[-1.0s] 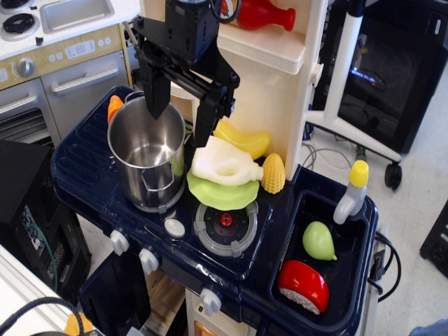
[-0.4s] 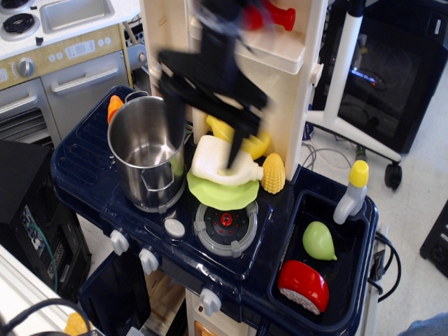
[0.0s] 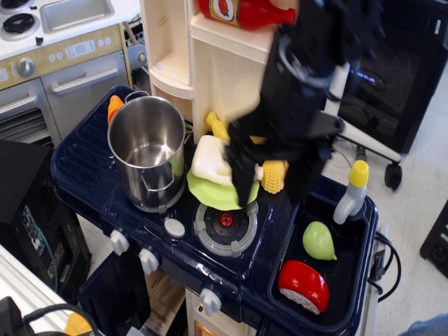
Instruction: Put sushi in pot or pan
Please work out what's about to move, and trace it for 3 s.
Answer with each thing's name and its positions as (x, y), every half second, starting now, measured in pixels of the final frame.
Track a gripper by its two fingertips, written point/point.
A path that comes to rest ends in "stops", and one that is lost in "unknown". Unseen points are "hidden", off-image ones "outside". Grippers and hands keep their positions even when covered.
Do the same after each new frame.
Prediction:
red and white toy sushi: (303, 287) (303, 287) (303, 287) (304, 287) (307, 286) (284, 233) (208, 136)
black robot gripper: (243, 207)/(295, 203) (292, 248)/(319, 222) (308, 287)/(328, 255) (294, 306)/(315, 272) (293, 302)/(312, 272) (267, 245)/(291, 218) (190, 146)/(219, 127)

